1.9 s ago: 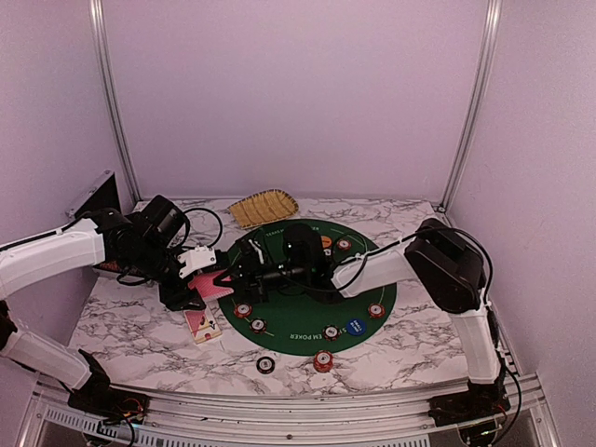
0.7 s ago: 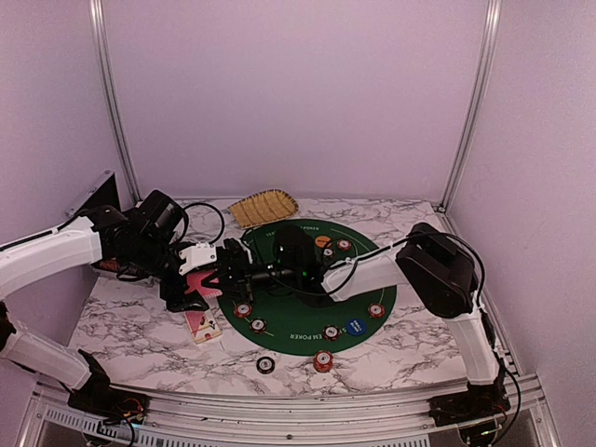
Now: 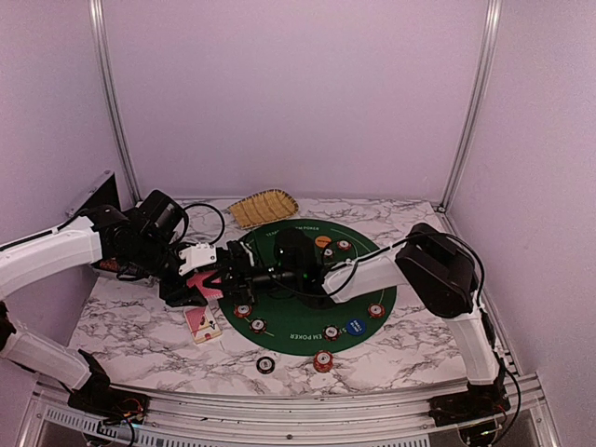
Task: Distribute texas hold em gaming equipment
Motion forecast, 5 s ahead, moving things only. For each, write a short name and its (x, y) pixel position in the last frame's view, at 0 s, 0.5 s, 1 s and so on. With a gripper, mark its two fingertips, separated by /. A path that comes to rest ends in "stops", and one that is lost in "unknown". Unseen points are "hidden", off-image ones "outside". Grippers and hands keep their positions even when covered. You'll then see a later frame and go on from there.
red-backed playing card: (205, 284) (205, 284) (205, 284) (206, 284) (208, 285) (208, 286) (207, 286) (214, 283) (237, 270) (255, 260) (252, 267)
robot's right gripper: (205, 284)/(208, 293) (198, 281)/(204, 295) (196, 285)/(206, 300) (203, 283)/(213, 296) (211, 284)/(221, 297) (217, 283)/(224, 292) (220, 288)/(221, 290) (228, 282)/(228, 282) (255, 267)/(255, 267) (268, 255)/(268, 255) (264, 271)/(264, 271)

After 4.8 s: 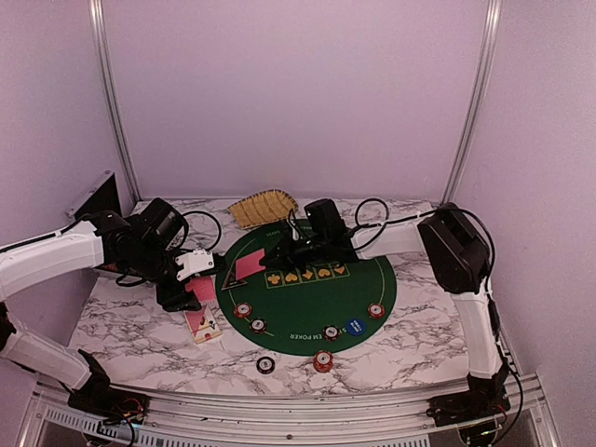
deck of red-backed cards: (200, 290) (200, 290) (200, 290) (200, 290) (201, 289) (204, 287) (205, 284) (206, 280) stops
red-backed playing card: (251, 264) (253, 274) (246, 285) (245, 291) stops
red-backed playing card: (200, 289) (200, 289) (200, 289) (200, 289) (201, 288) (204, 285) (205, 282) (206, 278) stops
robot's left gripper: (195, 283)/(199, 308) (195, 284)/(199, 308) (195, 284)/(199, 308) (195, 284)/(199, 308) (195, 283)/(200, 307) (198, 280)/(203, 304) (199, 279)/(204, 303) (201, 274)/(206, 298) stops
robot's right gripper: (262, 263)/(262, 263) (264, 275)/(264, 275) (255, 288)/(259, 292) (252, 275)/(271, 285) (252, 260)/(278, 271) (241, 262)/(264, 276) (225, 266)/(245, 284) (216, 267)/(235, 286) (205, 275)/(223, 294) (193, 275)/(209, 294) (193, 278)/(208, 295)

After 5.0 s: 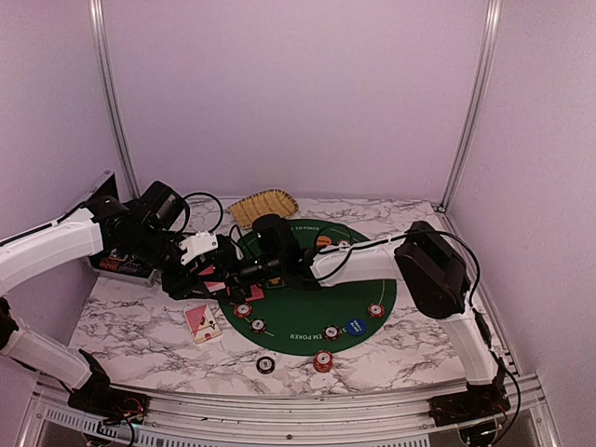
red-backed playing card: (208, 277) (210, 277) (216, 276) (225, 275) (234, 275) (269, 247) (294, 230) (299, 236) (303, 240) stops
robot's right gripper: (193, 278)/(208, 295) (202, 276)/(214, 290) (208, 274)/(219, 286) (217, 273)/(225, 283) (227, 273)/(229, 275) (256, 261)/(256, 261) (296, 220)/(296, 220) (300, 233)/(301, 234) (301, 232)/(310, 237) (304, 227)/(319, 234) (308, 214)/(331, 224)

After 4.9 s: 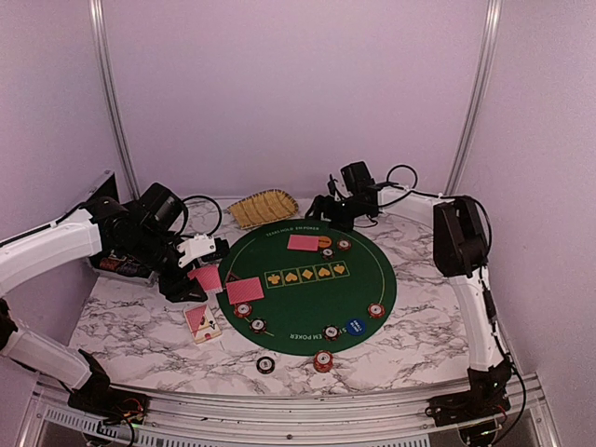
red-backed playing card: (205, 277) (204, 277) (204, 277) (204, 277) (205, 277) (206, 277) (208, 277) (210, 277) (215, 276) (221, 275) (234, 275)
robot's right gripper: (307, 217)/(329, 226) (286, 237)/(309, 250) (235, 261)/(252, 277) (216, 271)/(231, 290) (201, 274)/(214, 294) (189, 276)/(201, 295) (195, 276)/(206, 292) (203, 271)/(211, 283) (212, 269)/(219, 278) (219, 268)/(222, 272) (230, 268)/(230, 268)

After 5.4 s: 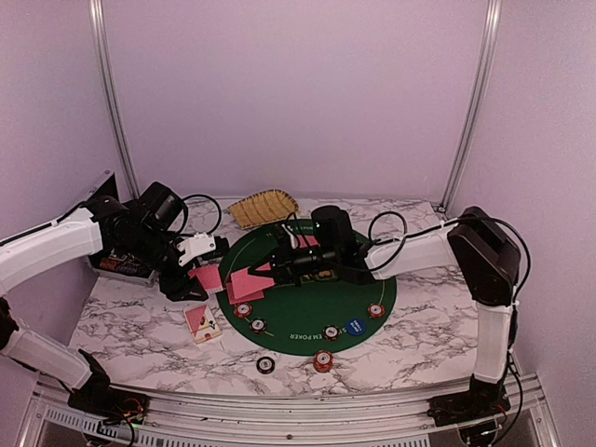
red-backed playing card: (252, 280) (301, 294) (324, 309) (329, 310) stops
robot's right gripper: (250, 271)/(250, 271) (299, 286)/(299, 286) (322, 302)/(322, 302) (328, 302)/(331, 303) (328, 300)/(337, 302) (327, 290)/(348, 294) (262, 269)/(284, 281) (217, 276)/(234, 295) (207, 272)/(222, 293) (193, 275)/(207, 295) (191, 279)/(204, 296)

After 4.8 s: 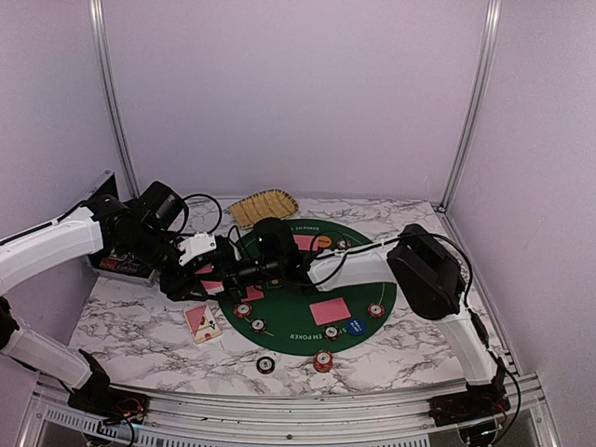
red-backed playing card: (207, 277) (210, 276) (219, 275) (231, 274) (239, 276) (239, 274) (240, 277) (236, 288) (236, 292) stops
robot's right gripper: (189, 277)/(203, 296) (199, 276)/(211, 292) (213, 273)/(222, 284) (229, 271)/(230, 274) (243, 270)/(244, 271) (238, 269)/(240, 270) (238, 269)/(242, 272) (236, 277)/(247, 282) (241, 268)/(254, 273) (237, 267)/(256, 280) (215, 269)/(231, 286)

